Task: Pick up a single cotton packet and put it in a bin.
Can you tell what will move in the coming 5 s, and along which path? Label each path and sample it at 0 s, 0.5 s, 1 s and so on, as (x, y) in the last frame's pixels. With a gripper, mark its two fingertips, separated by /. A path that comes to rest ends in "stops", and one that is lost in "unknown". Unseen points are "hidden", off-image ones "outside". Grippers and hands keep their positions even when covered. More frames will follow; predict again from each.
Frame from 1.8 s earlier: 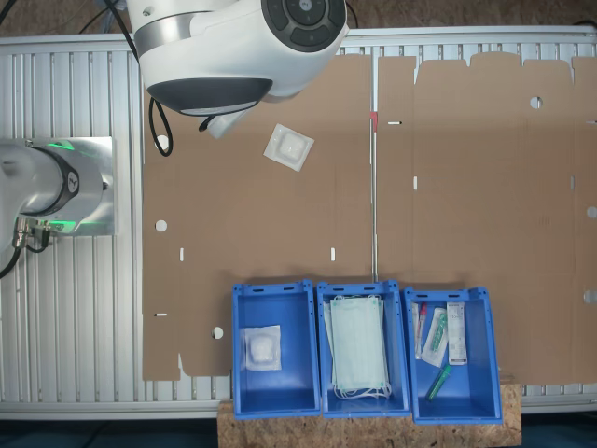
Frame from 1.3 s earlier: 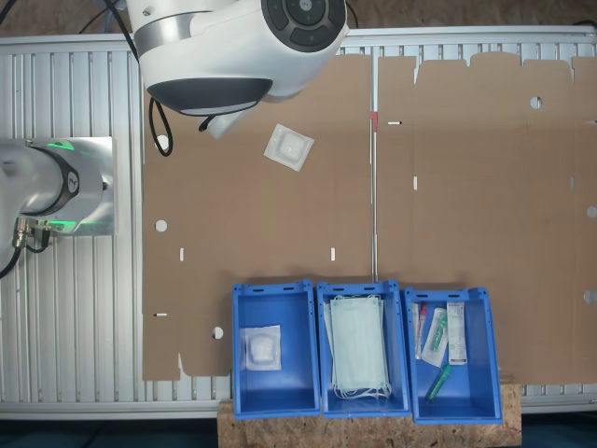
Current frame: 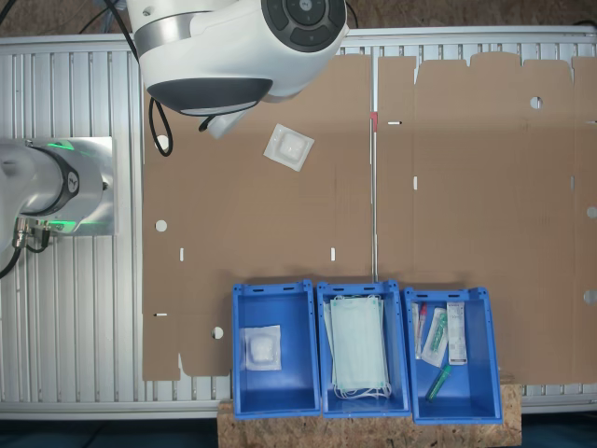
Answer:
gripper: (279, 76)/(239, 112) (279, 76)/(239, 112) (279, 76)/(239, 112) (279, 76)/(239, 112) (278, 78)/(239, 113) (286, 83)/(250, 118) (298, 98)/(267, 135) (302, 108)/(278, 144) (307, 116)/(286, 151) (306, 120)/(287, 155) (302, 123)/(285, 157)

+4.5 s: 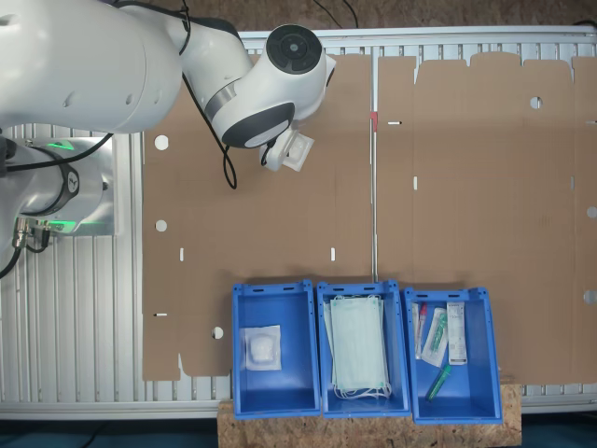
gripper: (306, 120)/(287, 155) (303, 123)/(285, 156) (300, 128)/(282, 161) (305, 128)/(287, 161) (306, 128)/(287, 161) (306, 128)/(287, 161) (306, 128)/(287, 161) (306, 128)/(287, 161) (301, 137)/(292, 152) (298, 142)/(296, 146) (302, 140)/(300, 145)

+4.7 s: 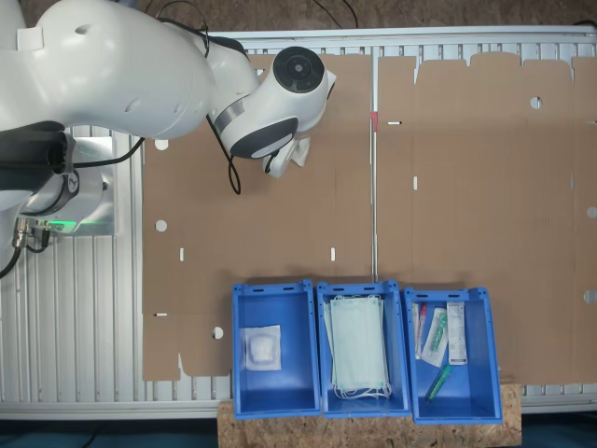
white square cotton packet: (291, 146) (300, 141) (305, 165) (303, 218) (296, 278) (290, 338) (282, 352) (276, 360) (276, 361) (276, 363) (278, 354)
gripper: (299, 142)/(296, 146) (308, 139)/(306, 143) (317, 149)/(313, 154) (315, 214)/(310, 219) (304, 297)/(298, 301) (294, 343)/(288, 347) (289, 358)/(282, 361) (288, 362)/(281, 365) stops

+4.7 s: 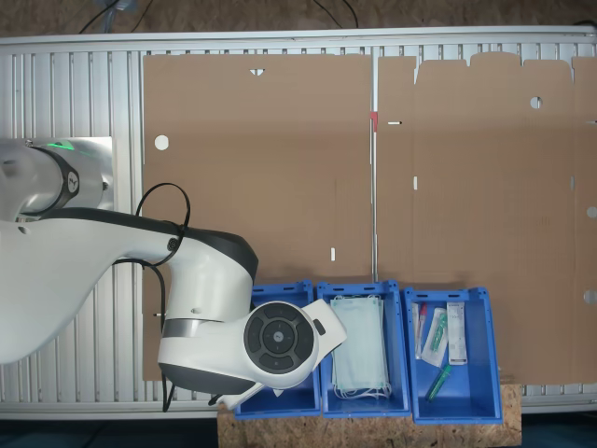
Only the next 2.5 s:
white square cotton packet: (276, 363) (279, 347) (282, 331) (285, 315) stops
gripper: (288, 363)/(282, 367) (288, 364)/(282, 368) (304, 353)/(267, 380) stops

